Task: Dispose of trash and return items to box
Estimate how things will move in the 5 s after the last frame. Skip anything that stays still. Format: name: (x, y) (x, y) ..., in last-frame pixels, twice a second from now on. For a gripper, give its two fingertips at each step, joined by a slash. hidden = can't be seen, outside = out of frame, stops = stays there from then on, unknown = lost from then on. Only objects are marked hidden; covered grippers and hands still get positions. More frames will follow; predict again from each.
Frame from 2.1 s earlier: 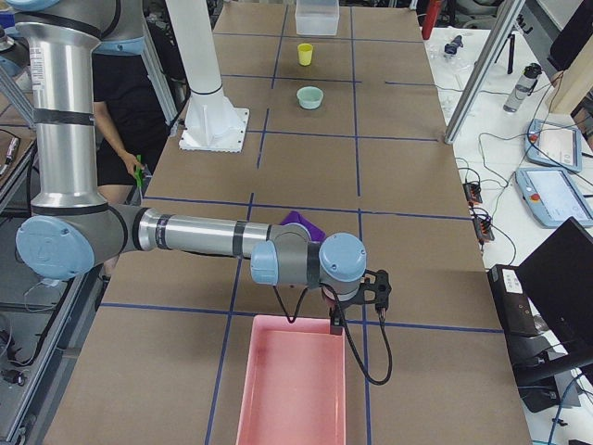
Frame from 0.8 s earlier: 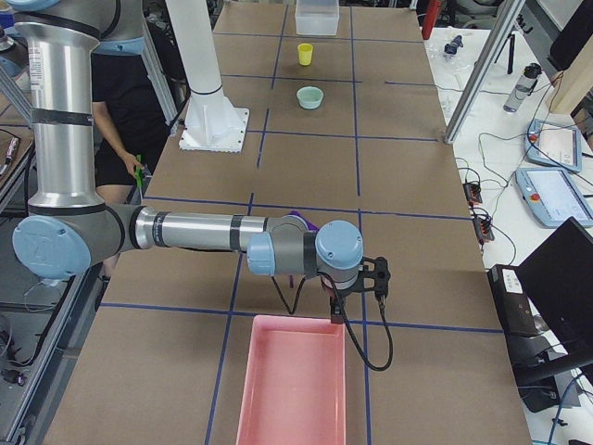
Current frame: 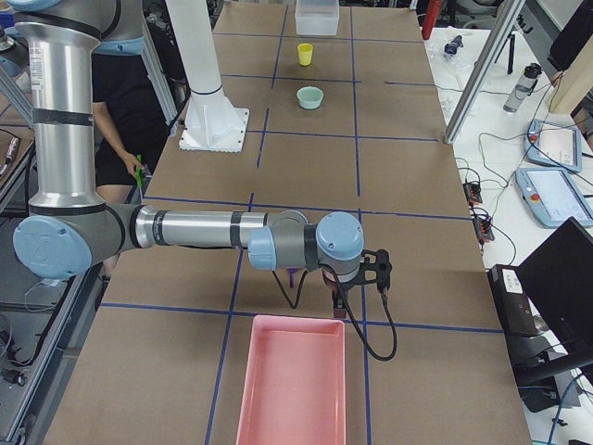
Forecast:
yellow cup: (305, 54) (305, 54) (305, 54) (305, 54) (305, 54) (305, 51) (306, 46) (307, 41) (310, 31) (314, 19) hidden
robot's left gripper: outside/(339, 3) (326, 10)/(325, 17) (315, 25)/(315, 31) (310, 37)/(310, 44) (306, 44)/(305, 52) (305, 49)/(304, 55) (305, 52)/(305, 53) (309, 43)/(309, 44) (307, 32)/(307, 32) (317, 17)/(317, 17) outside
robot's right gripper: (341, 275)/(340, 309) (341, 274)/(341, 308) (339, 276)/(339, 310) (340, 275)/(339, 309) (340, 275)/(340, 309) (341, 274)/(340, 308) (344, 271)/(342, 305) (342, 259)/(341, 291) (334, 242)/(332, 271) (326, 227)/(322, 253) (316, 224)/(312, 247)

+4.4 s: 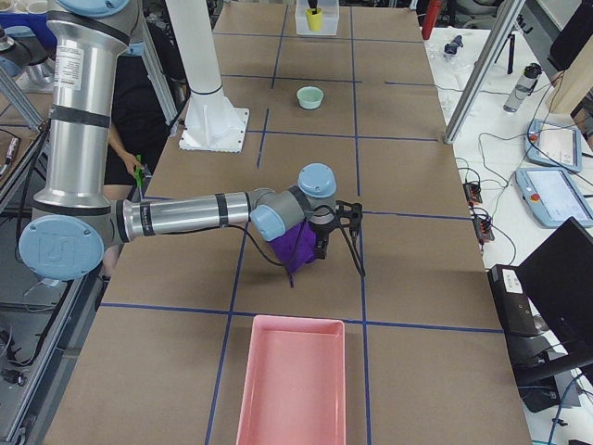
robot's left gripper: (315, 19)/(315, 19) outside outside outside outside outside stops
robot's right gripper: (327, 229)/(323, 255) (318, 224)/(313, 248) (308, 227)/(304, 249) (305, 231)/(301, 251) (302, 242)/(301, 249) (302, 245)/(302, 245) (306, 239)/(306, 239) (310, 222)/(307, 237) (301, 205)/(300, 225) (294, 201)/(293, 219) (293, 207)/(294, 224)

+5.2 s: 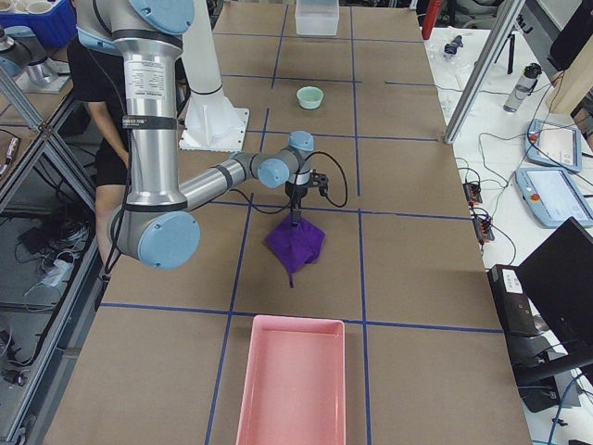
yellow cup: hidden hidden hidden hidden hidden hidden hidden (316, 8) (315, 15) (315, 20) (314, 20)
purple cloth: (296, 242) (296, 242) (298, 240) (306, 233) (314, 227) (324, 221) (335, 215) (341, 218) (337, 235) (331, 264) (323, 310)
robot's left gripper: outside outside outside outside outside outside outside/(316, 0) (315, 13)/(315, 13) (315, 17)/(314, 18) (322, 13)/(317, 18) outside/(324, 6)
robot's right gripper: (293, 210)/(294, 227) (293, 213)/(294, 229) (292, 223)/(293, 228) (300, 223)/(300, 225) (311, 212)/(311, 214) (323, 197)/(323, 200) (331, 193)/(331, 196) (332, 199)/(331, 202) (325, 214)/(325, 217) (320, 242)/(319, 245) (313, 283)/(313, 286)

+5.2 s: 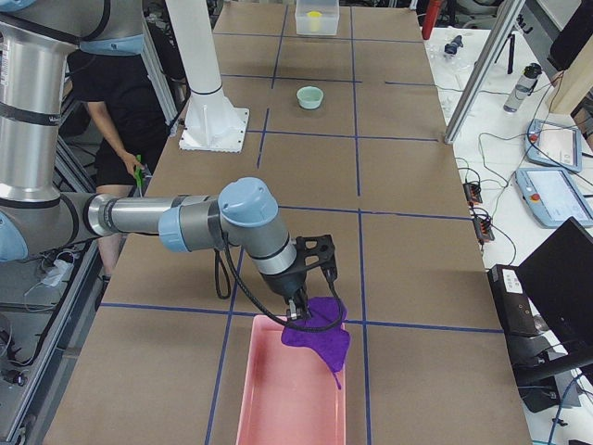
mint green bowl: (309, 97) (309, 97) (309, 97) (309, 97) (309, 97) (309, 97) (309, 97) (309, 97) (308, 97) (315, 81) (334, 47)
purple cloth: (319, 332) (310, 361) (302, 390) (297, 404) stops
robot's left gripper: outside outside outside (337, 19)/(339, 24) (324, 50)/(328, 56) (314, 79)/(319, 87) (305, 89)/(309, 98) (301, 91)/(305, 100) (302, 96)/(302, 98) (311, 81)/(312, 82) (333, 45)/(333, 46)
robot's right gripper: (308, 314)/(308, 318) (296, 374)/(297, 378) (290, 376)/(292, 399) (293, 351)/(295, 392) (308, 324)/(310, 363) (321, 295)/(322, 332) (323, 288)/(324, 323) (323, 286)/(325, 322) stops

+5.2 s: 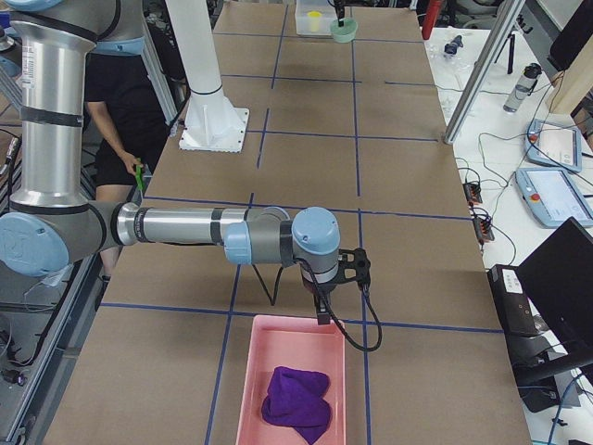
mint green bowl: (344, 30) hidden hidden hidden hidden hidden (319, 9) stops
robot's left gripper: (341, 26)/(341, 26) outside outside outside outside outside outside outside outside outside outside
robot's right gripper: (321, 283)/(324, 317) (333, 267)/(334, 300) (347, 248)/(347, 280) (347, 246)/(348, 278) (347, 247)/(348, 278) (347, 246)/(348, 278) (347, 246)/(348, 278) (348, 243)/(349, 274) (349, 243)/(352, 274) (348, 245)/(351, 276) (347, 249)/(349, 280)

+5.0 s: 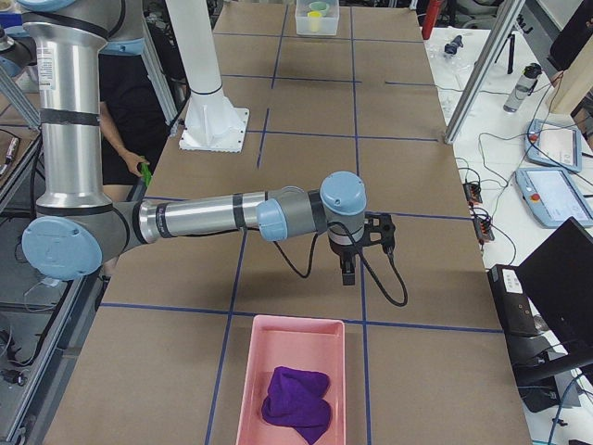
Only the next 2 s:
robot's right gripper: (347, 248)/(349, 280) (343, 255)/(345, 287) (338, 268)/(337, 300) stops

